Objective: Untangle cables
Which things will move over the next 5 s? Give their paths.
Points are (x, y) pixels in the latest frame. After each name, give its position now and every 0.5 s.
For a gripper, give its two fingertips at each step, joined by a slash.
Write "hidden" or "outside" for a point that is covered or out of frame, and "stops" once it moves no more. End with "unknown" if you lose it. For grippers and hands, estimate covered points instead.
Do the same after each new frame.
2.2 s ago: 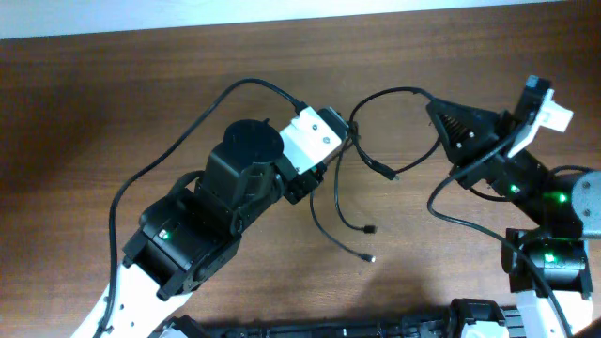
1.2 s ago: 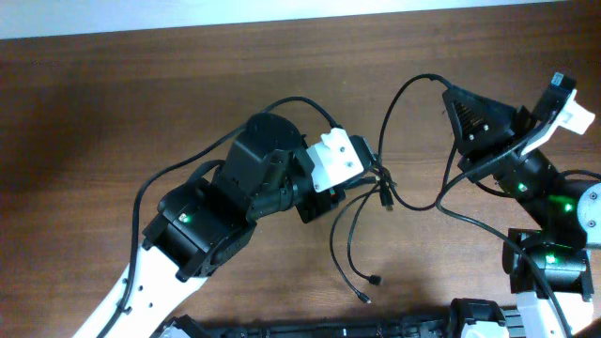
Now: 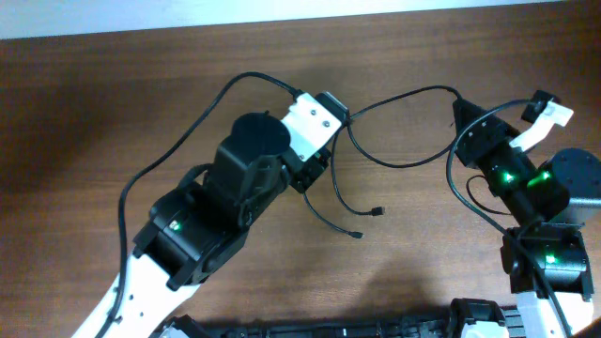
thick black cable: (377, 130) (356, 134) (335, 138) (349, 153) (372, 171) (392, 181) (401, 155) (409, 130) (415, 121) stops
coiled black USB cable: (338, 155) (321, 149) (304, 142) (324, 162) (354, 188) (380, 203) (392, 175) (404, 146) (408, 140) stops
thin black cable: (323, 183) (305, 175) (287, 166) (304, 185) (329, 210) (350, 228) (356, 217) (362, 207) stops
robot's left gripper: (319, 118)/(320, 120) (298, 95)/(299, 96) (273, 86)/(275, 87) (325, 102)/(326, 104) (368, 141)/(368, 143) (386, 178)/(386, 180) (372, 127)/(392, 195) (329, 113)/(382, 138) (349, 142)/(385, 123) (373, 134)/(402, 117) (381, 127)/(400, 115)
robot's right gripper: (457, 103)/(457, 103) (448, 124)/(449, 124) (437, 122)/(456, 135) (417, 124)/(447, 122) (392, 184)/(408, 133) (394, 185)/(401, 151) (399, 163)/(399, 163) (421, 119)/(421, 119) (426, 114)/(426, 114) (426, 114)/(426, 114) (422, 118)/(422, 118)

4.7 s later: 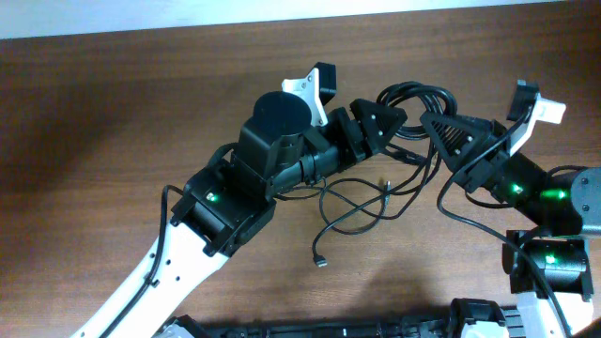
thick black cable: (417, 120) (413, 124) (410, 122) (400, 122) (390, 122) (379, 122) (373, 117) (372, 116) (388, 131) (386, 128) (386, 125)
coiled black USB cable: (411, 139) (408, 142) (406, 140) (394, 139) (383, 138) (372, 137) (365, 133) (362, 132) (377, 142) (374, 141) (373, 140)
thin black cable: (359, 202) (359, 204) (359, 202) (356, 200) (352, 197) (349, 195) (336, 189) (327, 184) (336, 186) (338, 198) (337, 200)
robot's left gripper: (377, 132)/(402, 116) (385, 123)/(398, 115) (390, 118)/(391, 117) (386, 119)/(387, 120) (380, 115)/(382, 116) (348, 115)/(350, 115) (308, 94)/(310, 94) (353, 106)/(354, 107) (374, 115)/(375, 116) (359, 113)/(360, 114) (351, 113)/(353, 113)
robot's right gripper: (425, 115)/(425, 114) (421, 120)/(421, 120) (419, 124)/(421, 119) (413, 134)/(425, 113) (416, 125)/(416, 124) (412, 125)/(412, 124) (411, 128)/(429, 110) (408, 136)/(420, 118) (408, 136)/(408, 136) (410, 132)/(410, 132) (417, 122)/(417, 122)

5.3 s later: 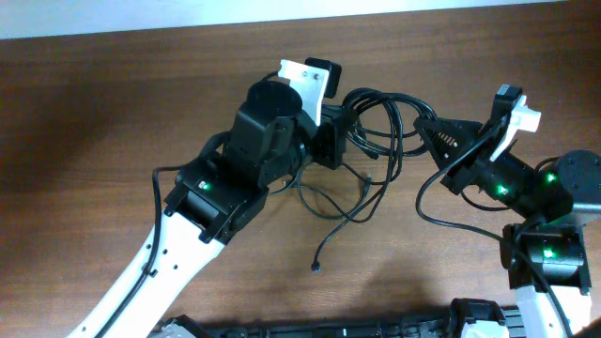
thick black cable: (387, 124) (381, 108) (350, 99) (368, 107) (388, 116) (388, 119) (382, 125) (386, 137) (376, 130) (367, 108) (351, 92)
coiled black USB cable: (372, 139) (357, 130) (338, 122) (355, 126) (371, 131) (370, 133) (364, 136) (368, 149) (359, 145) (348, 132) (335, 118)
thin black cable: (336, 199) (333, 188) (320, 180) (325, 181) (333, 182) (335, 181) (333, 181) (336, 191) (334, 194) (332, 192) (327, 184)
robot's left gripper: (351, 112)/(352, 113) (328, 106)/(329, 106) (310, 97)/(311, 97) (344, 103)/(345, 104) (355, 106)/(356, 107) (353, 107)/(354, 108) (343, 107)/(344, 109) (353, 120)/(354, 122) (336, 106)/(337, 107) (315, 95)/(316, 95) (289, 83)/(290, 83)
robot's right gripper: (419, 120)/(419, 119) (425, 115)/(425, 115) (416, 119)/(439, 107) (397, 159)/(412, 128) (401, 147)/(402, 144) (396, 155)/(405, 134) (394, 158)/(406, 131) (397, 152)/(403, 138) (400, 145)/(400, 145) (406, 133)/(406, 133) (399, 142)/(421, 120)

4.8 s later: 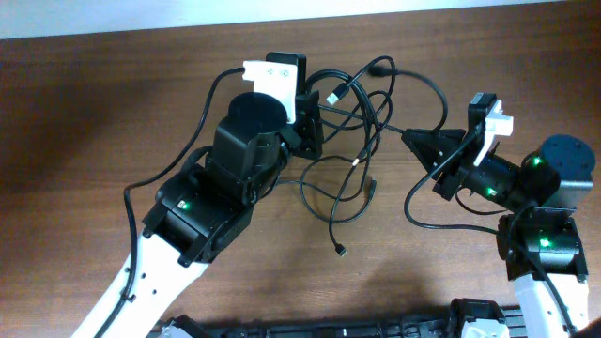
thick black cable: (368, 101) (325, 79) (361, 130) (378, 144) (390, 112) (367, 88) (335, 83) (307, 122) (301, 134) stops
coiled black USB cable: (346, 126) (319, 107) (343, 151) (358, 162) (370, 131) (352, 107) (324, 103) (302, 130) (293, 128) stops
thin black cable: (332, 190) (319, 177) (322, 192) (327, 193) (338, 186) (332, 178) (311, 166) (300, 162) (300, 157) stops
robot's left gripper: (310, 93)/(311, 93) (291, 84)/(292, 84) (318, 107)/(319, 108) (352, 115)/(352, 116) (369, 73)/(370, 75) (280, 32)/(282, 32) (265, 39)/(266, 40) (252, 56)/(286, 63) (233, 74)/(296, 84) (168, 112)/(233, 109) (162, 126)/(226, 122)
robot's right gripper: (407, 133)/(407, 133) (396, 144)/(424, 117) (401, 136)/(425, 107) (401, 134)/(422, 112) (392, 141)/(409, 128) (392, 142)/(415, 135) (394, 140)/(419, 134) (395, 142)/(419, 133) (395, 142)/(419, 133) (395, 142)/(419, 132) (394, 144)/(418, 138)

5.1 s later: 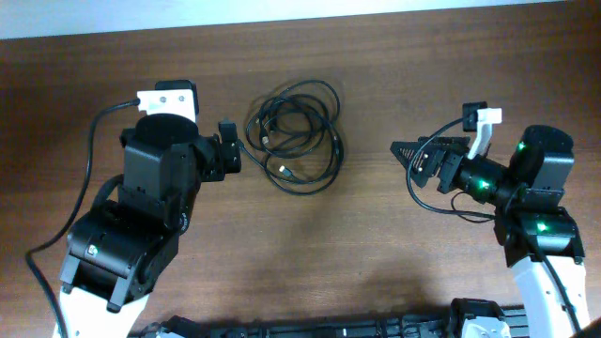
thick black cable: (300, 131) (300, 131) (300, 131) (300, 131) (300, 131) (300, 131) (297, 131) (292, 121) (301, 97) (331, 66) (365, 46)
coiled black USB cable: (292, 124) (292, 124) (292, 124) (292, 124) (292, 124) (292, 124) (291, 124) (291, 122) (294, 118) (303, 114) (309, 111)
robot's right gripper: (394, 146)/(418, 140) (370, 137)/(407, 130) (313, 115)/(352, 94) (299, 123)/(326, 99) (298, 126)/(319, 99) (302, 127)/(315, 109) (308, 116)/(309, 115) (308, 106)/(308, 106) (319, 45)/(319, 44) outside outside

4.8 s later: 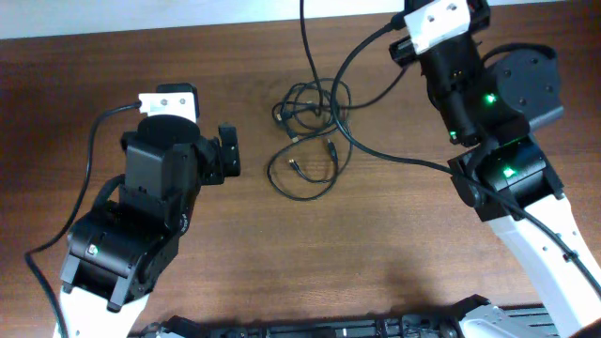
thick black cable: (349, 47) (388, 46) (498, 56) hidden hidden (597, 169) (591, 179) (588, 187) stops
robot's right gripper: outside outside outside outside outside outside outside outside (487, 80)/(520, 92) (375, 86)/(409, 81) (344, 118)/(369, 115)

